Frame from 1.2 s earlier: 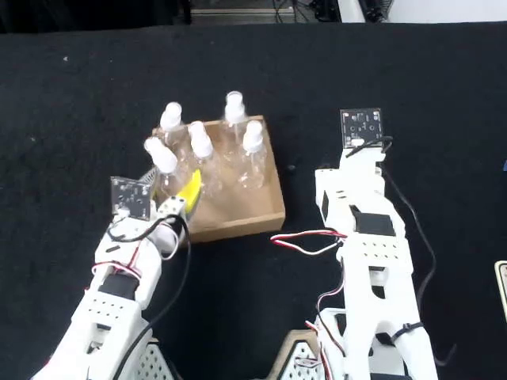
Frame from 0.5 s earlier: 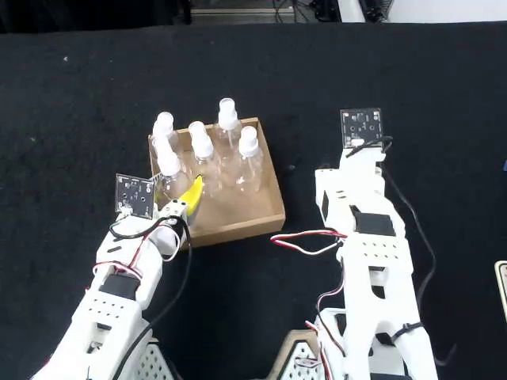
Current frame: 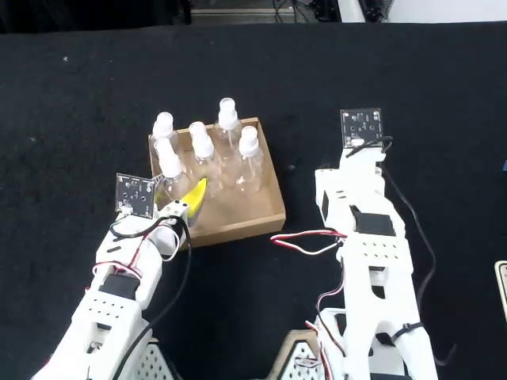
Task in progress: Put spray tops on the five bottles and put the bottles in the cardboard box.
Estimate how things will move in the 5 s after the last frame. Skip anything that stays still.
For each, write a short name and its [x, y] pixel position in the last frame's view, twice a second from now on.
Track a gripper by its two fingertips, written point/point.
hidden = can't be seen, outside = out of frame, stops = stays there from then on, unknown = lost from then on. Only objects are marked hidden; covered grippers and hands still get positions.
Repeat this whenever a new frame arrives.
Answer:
clear spray bottle: [174, 179] [176, 197] [176, 206] stops
left gripper: [166, 173]/[205, 178] [167, 174]/[214, 182] [166, 174]/[216, 183] [162, 177]/[213, 184] [157, 184]/[210, 190] [142, 187]/[199, 191] [98, 185]/[162, 183] [87, 209]/[117, 206] [84, 230]/[91, 228] [95, 239]/[102, 238] [107, 241]/[115, 241]
right gripper: [345, 175]/[353, 175] [345, 175]/[353, 175] [345, 175]/[353, 175] [345, 175]/[353, 175] [345, 175]/[353, 175] [345, 175]/[353, 175] [345, 175]/[353, 175] [345, 176]/[353, 176] [349, 186]/[357, 186] [354, 216]/[362, 216] [347, 247]/[355, 247]

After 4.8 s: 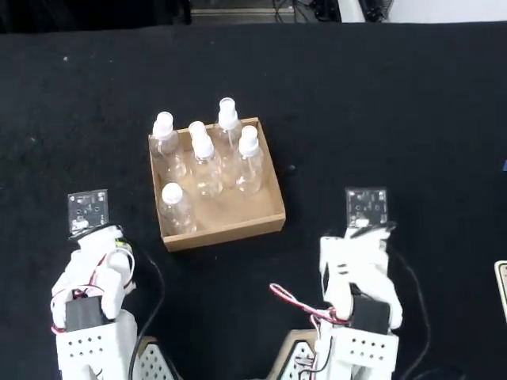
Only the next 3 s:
right gripper: [349, 241]/[357, 241] [344, 255]/[352, 255] [339, 255]/[347, 255] [335, 255]/[343, 254] stops

